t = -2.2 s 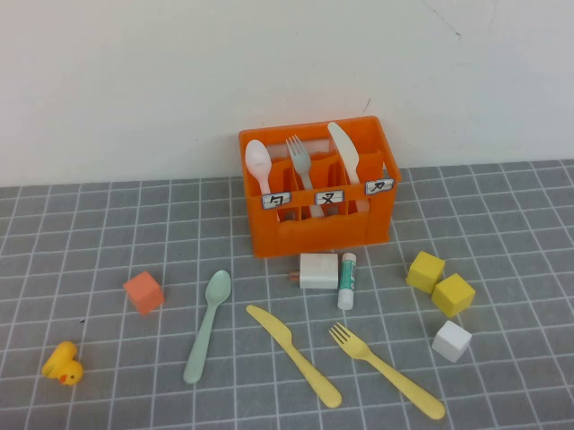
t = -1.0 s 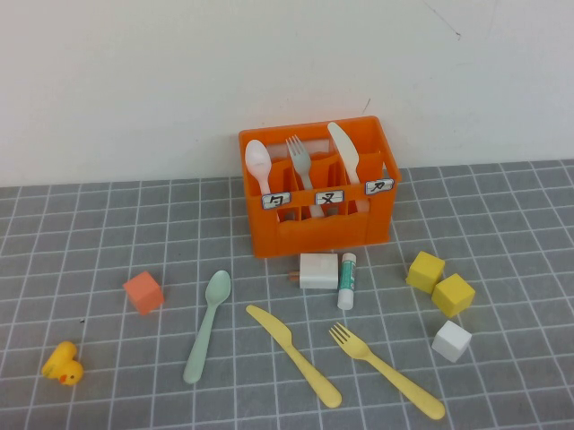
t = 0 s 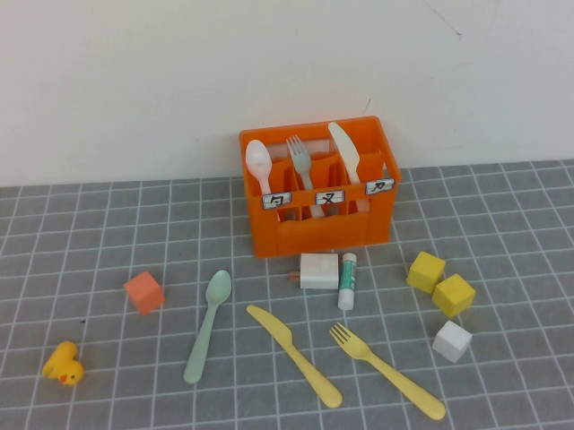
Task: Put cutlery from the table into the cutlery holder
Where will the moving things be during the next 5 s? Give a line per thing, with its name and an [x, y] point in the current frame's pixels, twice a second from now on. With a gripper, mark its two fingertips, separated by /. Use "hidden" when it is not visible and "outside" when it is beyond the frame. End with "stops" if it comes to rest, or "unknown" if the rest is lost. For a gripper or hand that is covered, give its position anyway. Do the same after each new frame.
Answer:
pale green spoon: [207, 325] [207, 325] [207, 325] [207, 325] [207, 325] [209, 326] [213, 325] [193, 303] [208, 183] [268, 92] [275, 87]
robot's left gripper: outside outside [75, 364]/[75, 364] [193, 317]/[193, 318] [190, 302]/[219, 313] [200, 304]/[227, 312] [218, 311]/[226, 313] [205, 296]/[213, 298] [200, 183]/[209, 185] [269, 62]/[278, 63] [283, 72]/[291, 74]

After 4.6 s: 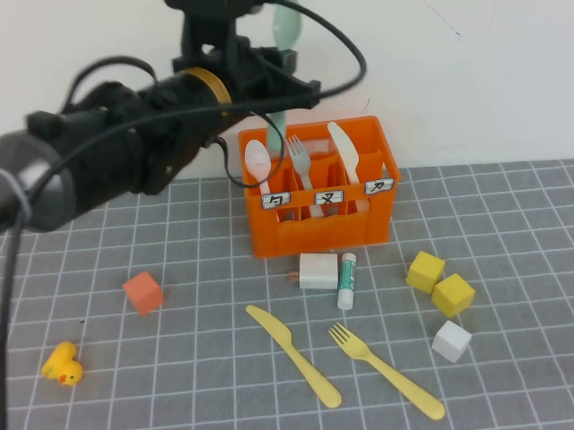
pale green spoon: [282, 76] [273, 90] [275, 125] [285, 183] [287, 195] stops
yellow fork: [387, 371] [387, 371] [387, 371] [387, 371] [387, 371] [387, 371] [387, 371] [388, 372] [390, 366] [392, 355] [369, 265]
robot's left gripper: [281, 58]/[291, 60] [275, 76]/[283, 77] [276, 116]/[284, 117] [242, 66]/[267, 73] outside [19, 266]/[19, 266] outside [6, 373]/[6, 373] [8, 372]/[8, 372] [10, 363]/[10, 363] [10, 362]/[10, 362]
robot's right gripper: outside outside outside outside outside [506, 365]/[506, 365] [398, 334]/[400, 328] [380, 372]/[392, 336] [375, 373]/[384, 345] [375, 356]/[378, 347] [350, 166]/[357, 157]

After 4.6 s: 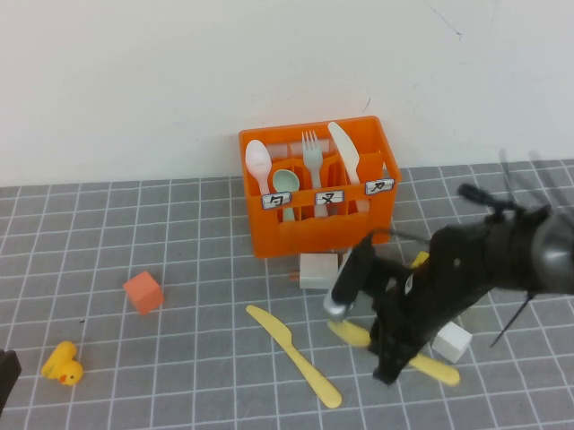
yellow fork: [393, 353] [363, 244] [334, 134] [311, 106] [305, 148] [307, 179] stops
robot's right gripper: [376, 349]/[379, 341] [360, 82]/[369, 74] [332, 51]/[343, 45] [308, 109]/[317, 103] [300, 124]/[308, 119] [305, 119]/[331, 109] [328, 95]/[328, 95] [328, 196]/[328, 195] [349, 347]/[349, 347] [282, 356]/[288, 345] [287, 371]/[301, 344]

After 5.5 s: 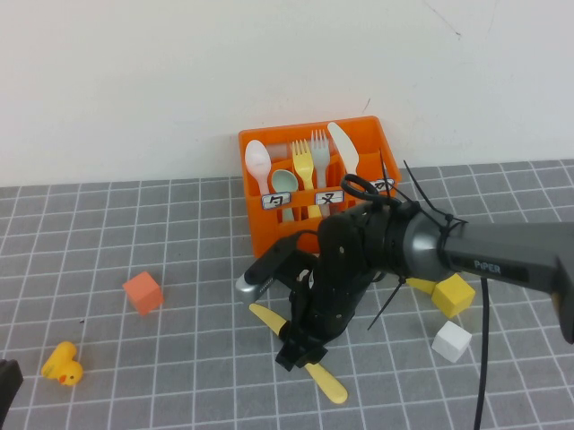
yellow knife: [300, 353] [302, 350] [302, 350] [300, 348] [298, 348] [272, 328] [248, 185] [224, 43] [294, 55] [353, 64] [367, 80]
robot's right gripper: [295, 363]/[312, 340] [302, 362]/[314, 342] [296, 367]/[307, 345] [300, 366]/[306, 352] [299, 361]/[304, 353] [276, 333]/[281, 325] [243, 202]/[250, 193] [222, 47]/[230, 34] [274, 83]/[284, 74] [352, 63]/[364, 58] [343, 91]/[354, 87]

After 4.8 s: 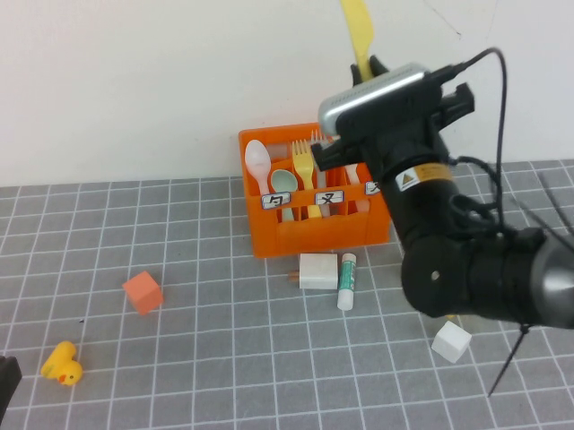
yellow knife: [367, 73] [366, 90] [365, 106] [364, 120] [366, 159] [368, 166] stops
robot's left gripper: [9, 369]/[9, 369] [9, 369]/[10, 369] [9, 369]/[9, 369] [9, 369]/[9, 369] [9, 369]/[9, 369] [10, 368]/[10, 368] [10, 357]/[10, 357] [22, 357]/[22, 357] [21, 353]/[22, 353] [23, 359]/[23, 359] outside
robot's right gripper: [356, 72]/[368, 67] [351, 81]/[362, 77] [360, 113]/[370, 110] [358, 130]/[368, 127] [335, 143]/[367, 134] [313, 3]/[316, 1] [422, 86]/[422, 86] [569, 359]/[569, 358] outside outside outside

